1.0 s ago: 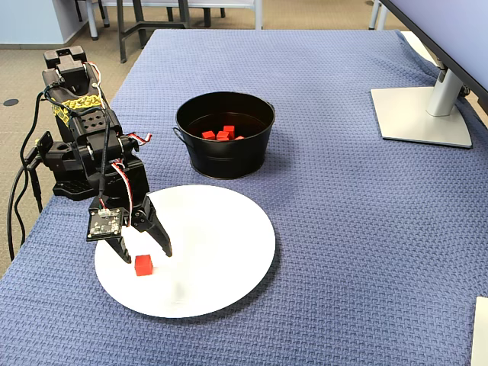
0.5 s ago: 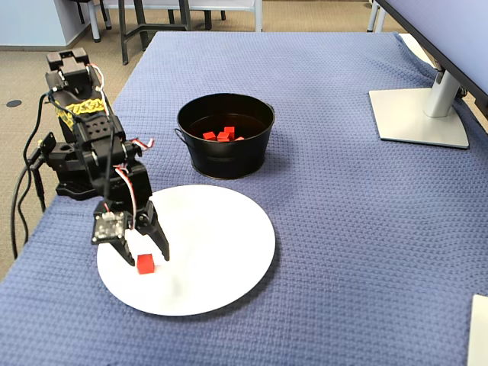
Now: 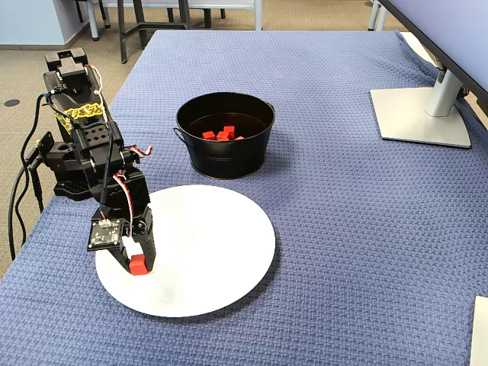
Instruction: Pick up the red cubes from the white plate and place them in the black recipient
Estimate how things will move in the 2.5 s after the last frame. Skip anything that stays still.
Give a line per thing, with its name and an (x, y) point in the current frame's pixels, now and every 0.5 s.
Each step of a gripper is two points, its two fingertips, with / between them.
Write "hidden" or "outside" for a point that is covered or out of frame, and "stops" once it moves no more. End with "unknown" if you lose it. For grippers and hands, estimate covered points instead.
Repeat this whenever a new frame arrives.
red cube: (138, 265) (174, 196) (222, 130) (231, 137) (233, 138) (235, 138)
gripper: (135, 276)/(138, 276) (168, 203)/(171, 202) (223, 116)/(225, 115) (207, 115)/(222, 104) (181, 147)/(188, 143) (171, 160)/(175, 157)

